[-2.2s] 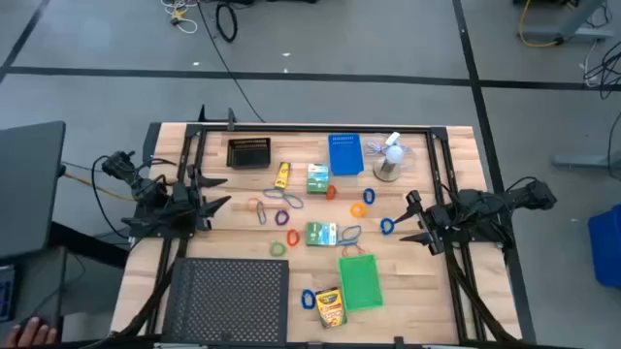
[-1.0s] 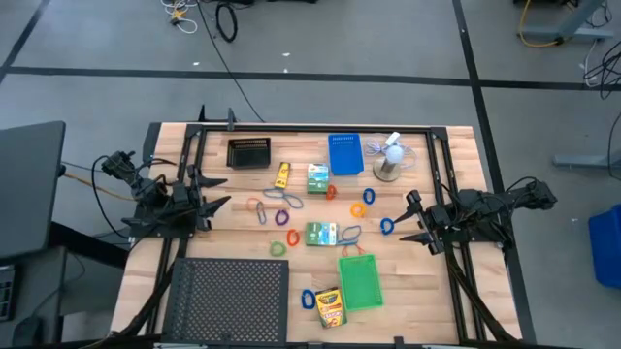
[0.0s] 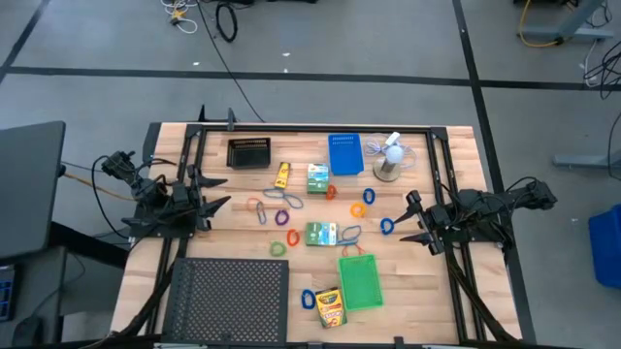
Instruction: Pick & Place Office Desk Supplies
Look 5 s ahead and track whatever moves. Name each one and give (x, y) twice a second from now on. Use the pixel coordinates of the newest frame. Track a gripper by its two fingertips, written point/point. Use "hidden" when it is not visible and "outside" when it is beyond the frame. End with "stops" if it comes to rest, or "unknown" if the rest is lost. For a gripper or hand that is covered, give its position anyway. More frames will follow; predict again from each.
robot's left gripper: (228, 181)/(231, 197) (228, 181)/(230, 196) (228, 181)/(230, 195) (228, 178)/(230, 191) (234, 187)/(235, 202) (251, 192)/(253, 207) (258, 190)/(260, 204) (261, 184)/(263, 198) (261, 179)/(264, 192) stops
robot's right gripper: (400, 240)/(393, 224) (399, 239)/(392, 222) (398, 225)/(394, 208) (397, 221)/(394, 205) (387, 222)/(385, 207) (354, 224)/(354, 209) (346, 232)/(344, 217) (356, 218)/(357, 204) (361, 221)/(360, 210) (363, 220)/(361, 210) (362, 217)/(362, 216)

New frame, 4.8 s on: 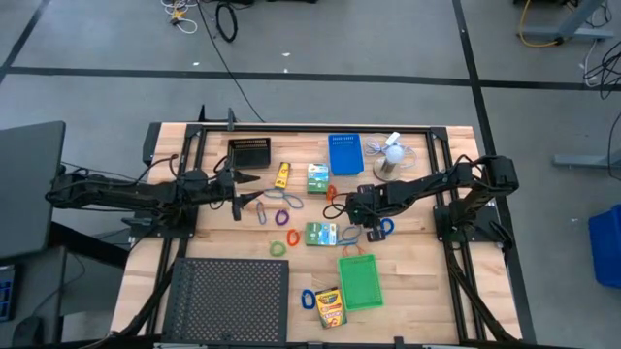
orange hair tie: hidden hidden hidden (317, 199) (326, 178) (339, 155) hidden hidden hidden hidden hidden
robot's right gripper: (363, 219)/(362, 214) (356, 219)/(356, 218) (348, 216)/(348, 216) (326, 205)/(326, 205) (328, 179)/(328, 179) (345, 158)/(345, 158) (350, 163)/(352, 158) (348, 167)/(350, 160) (340, 190)/(339, 180) (337, 195)/(337, 183) (334, 196)/(333, 185)

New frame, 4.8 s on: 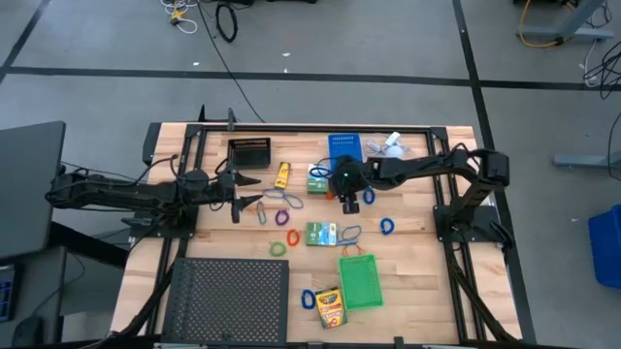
red hair tie: (331, 192) (331, 192) (331, 192) (331, 193) hidden hidden hidden hidden (338, 162) stops
robot's right gripper: (333, 195)/(332, 184) (332, 193)/(331, 182) (333, 194)/(331, 183) (333, 194)/(331, 186) (336, 197)/(336, 196) (335, 194)/(335, 193) (341, 156)/(341, 156) (345, 150)/(345, 149) (343, 157)/(344, 147) (355, 173)/(356, 162) (362, 204)/(363, 192)

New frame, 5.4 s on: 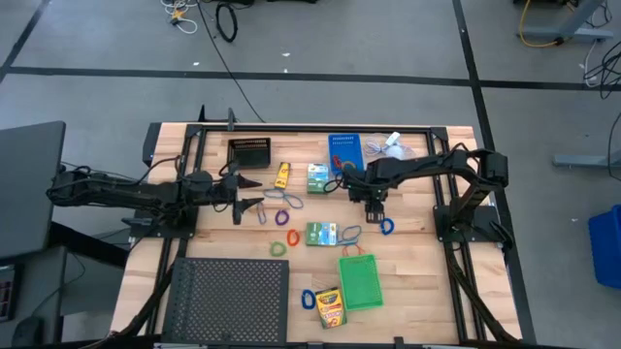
blue hair tie: hidden hidden hidden hidden hidden (333, 188) (335, 158) (338, 160) (341, 161) stops
robot's right gripper: (371, 209)/(371, 198) (367, 208)/(368, 197) (368, 205)/(368, 200) (365, 207)/(365, 206) (348, 211)/(348, 210) (322, 192)/(322, 192) (331, 157)/(331, 156) (338, 160)/(338, 160) (341, 163)/(341, 160) (341, 165)/(343, 157) (340, 171)/(342, 160)

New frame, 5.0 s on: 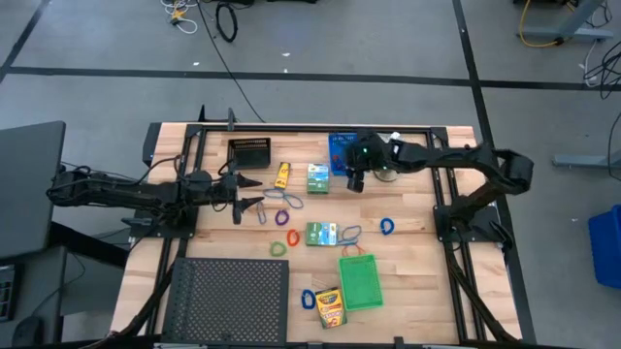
blue hair tie: (387, 226) (387, 226) (387, 226) (387, 226) (387, 226) (387, 226) (387, 226) (382, 223) (369, 213) (357, 189) (345, 166)
robot's right gripper: (340, 171)/(342, 160) (364, 197)/(367, 187) (379, 219)/(382, 209) (386, 226)/(388, 216) (386, 225)/(389, 215) (387, 226)/(390, 216) (386, 220)/(386, 219) (382, 217)/(382, 217) (365, 208)/(366, 208) (334, 191)/(334, 191) (333, 157)/(333, 157)

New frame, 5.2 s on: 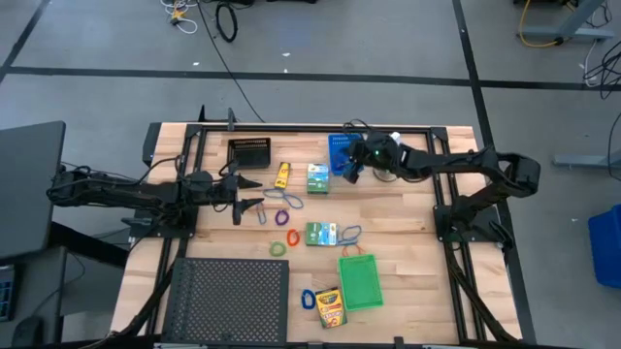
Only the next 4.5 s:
robot's left gripper: (263, 186)/(265, 199) (263, 186)/(265, 199) (263, 185)/(265, 199) (263, 185)/(265, 199) (263, 183)/(265, 196) (274, 185)/(275, 198) (285, 192)/(286, 206) (289, 194)/(290, 206) (294, 193)/(295, 205) (298, 196)/(297, 208)
robot's right gripper: (342, 149)/(342, 149) (348, 156)/(348, 156) (351, 155)/(351, 155) (349, 157)/(352, 152) (338, 155)/(344, 145) (327, 178)/(330, 166) (329, 192)/(330, 180) (342, 196)/(342, 181) (349, 191)/(350, 176) (349, 191)/(350, 176)

